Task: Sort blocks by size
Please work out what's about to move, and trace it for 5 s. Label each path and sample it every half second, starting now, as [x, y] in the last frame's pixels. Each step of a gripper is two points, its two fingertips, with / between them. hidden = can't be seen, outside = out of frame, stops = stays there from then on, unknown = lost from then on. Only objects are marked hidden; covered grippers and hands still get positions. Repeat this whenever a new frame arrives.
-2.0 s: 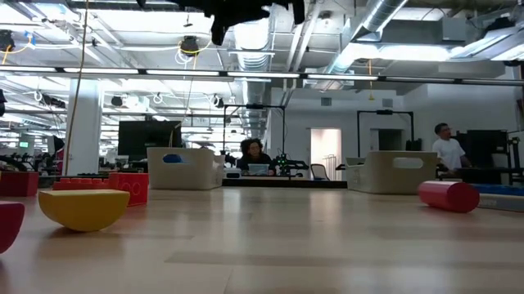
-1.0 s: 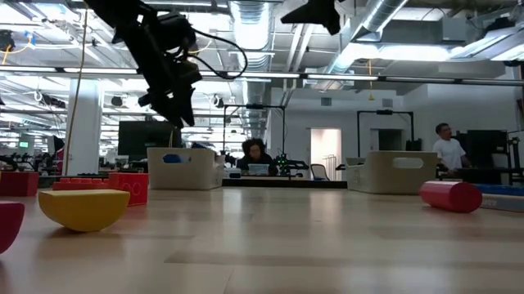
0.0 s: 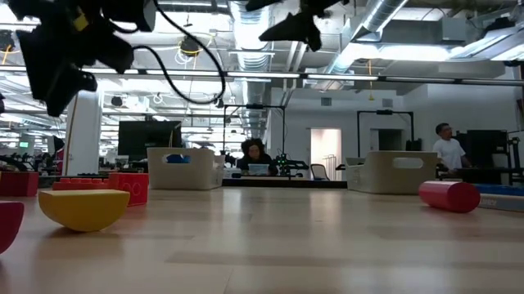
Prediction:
dark red rectangular block: [18, 184] [18, 184] [18, 184] [18, 184] [121, 149] [181, 142] [179, 162] stops
long red studded brick: [82, 189] [82, 189] [82, 189] [82, 189] [82, 189] [82, 189] [82, 189] [82, 188] [83, 187] [85, 185] [150, 150]
robot's left gripper: [49, 112]/[37, 98] [19, 150]/outside [20, 174]/outside [16, 186]/[4, 187] [140, 136]/[139, 133] [190, 134]/[197, 133] [188, 96]/[191, 88] [124, 114]/[104, 98] [106, 169]/[79, 169] [88, 195]/[68, 197] [163, 145]/[164, 143]
robot's right gripper: [249, 7]/[261, 37] [250, 9]/[262, 39] [250, 9]/[261, 38] [250, 10]/[262, 39] outside/[294, 20] outside/[284, 18] outside/[289, 17] stops

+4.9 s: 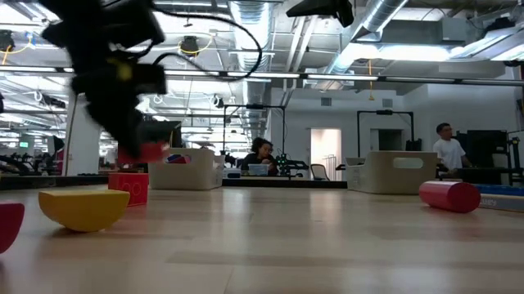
long red studded brick: [143, 153] [175, 141] [182, 160] stops
small red square brick: [129, 189] [129, 189] [129, 189] [129, 189] [128, 189] [136, 178] [162, 149] [184, 128] [214, 114] [290, 85] [343, 96]
robot's left gripper: [142, 160]/[138, 158] [176, 146]/[183, 145] [185, 120]/[192, 106] [128, 115]/[143, 92] [123, 190]/[157, 185] [108, 192]/[140, 193] [135, 190]/[142, 191] [180, 133]/[185, 133] [222, 118]/[226, 113] [295, 94]/[299, 87] [350, 96]/[354, 90]
robot's right gripper: outside/[289, 15] outside/[288, 13] outside/[290, 12] [299, 22]/[316, 45] [321, 4]/[329, 27] outside/[345, 0] outside/[344, 3] [327, 0]/[336, 25] [325, 25]/[339, 47] [377, 35]/[393, 47] [388, 27]/[405, 43]

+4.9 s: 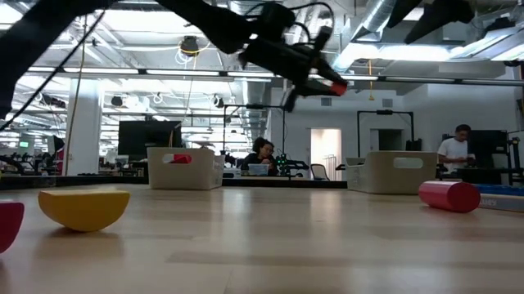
small red square brick: [338, 88] [364, 127] [367, 145] hidden hidden hidden hidden hidden hidden hidden hidden
red cylinder block: [449, 196] [449, 196] [449, 196] [449, 196] [449, 196] [449, 196] [449, 196] [449, 196] [449, 196] [423, 175] [380, 139]
robot's left gripper: [340, 92]/[345, 86] [370, 125]/[375, 120] [365, 150]/[371, 146] [373, 151]/[387, 141] [395, 100]/[404, 86] [337, 109]/[345, 102] [277, 107]/[280, 102] [178, 113]/[182, 107] [133, 75]/[136, 69] [119, 72]/[120, 67] [119, 72]/[121, 67]
robot's right gripper: [388, 27]/[405, 43] [390, 21]/[407, 38] [392, 18]/[409, 35] [392, 18]/[409, 35] [404, 13]/[419, 31] [433, 9]/[442, 36] outside/[455, 11] [456, 90]/[478, 96] [441, 145]/[477, 148] [424, 179]/[467, 184] [425, 203]/[463, 208]

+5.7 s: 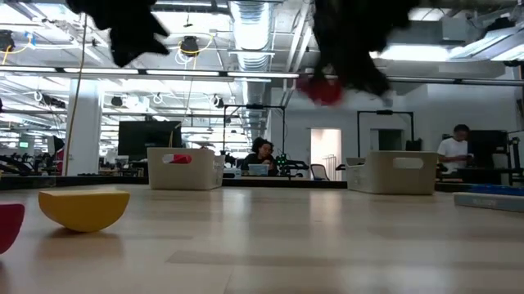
red cylinder block: [319, 90] hidden hidden hidden hidden hidden [189, 123] [178, 153] [170, 159] stops
robot's left gripper: [169, 52]/[168, 38] [227, 21]/outside [277, 7]/outside outside outside [223, 93]/[227, 89] [186, 144]/[192, 144] [173, 158]/[180, 159] [169, 98]/[173, 91] [22, 56]/[9, 19] outside
robot's right gripper: [309, 87]/[318, 101] outside outside outside outside outside outside outside outside outside/[315, 29] [320, 2]/[329, 28]

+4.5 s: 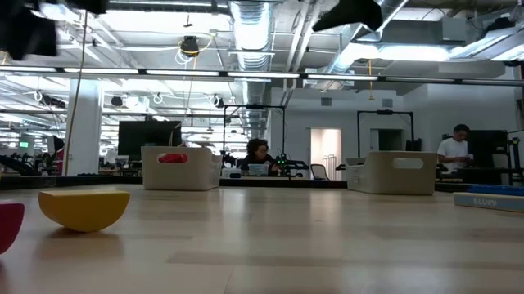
robot's left gripper: [22, 56]/[9, 19] outside outside outside outside outside outside outside outside outside outside
robot's right gripper: outside/[315, 29] [320, 2]/[329, 28] outside/[352, 9] outside/[353, 5] outside/[354, 4] outside/[354, 4] outside/[353, 2] outside/[351, 3] outside/[352, 5] stops

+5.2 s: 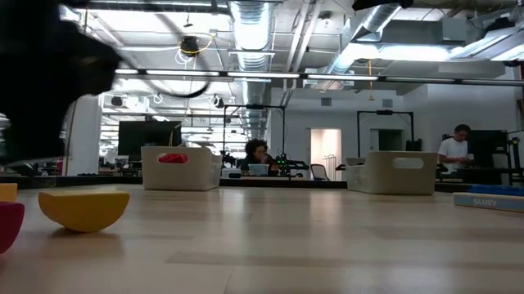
small green block: [43, 145] [198, 103] [310, 99] [360, 129] [378, 143] hidden hidden hidden hidden hidden hidden
robot's left gripper: [41, 157]/[51, 155] [240, 92]/[244, 84] [316, 104]/[321, 96] [365, 128]/[370, 121] [374, 149]/[381, 141] [371, 136]/[384, 120] [332, 90]/[338, 78] [234, 62]/[234, 40] [43, 116]/[36, 93] outside outside
robot's right gripper: outside/[354, 9] [336, 9]/[345, 29] [347, 24]/[363, 44] [356, 18]/[374, 42] [362, 9]/[379, 35] [366, 6]/[382, 32] outside/[418, 3] outside/[457, 32] [406, 19]/[405, 41] [405, 21]/[401, 41] [402, 18]/[397, 38]

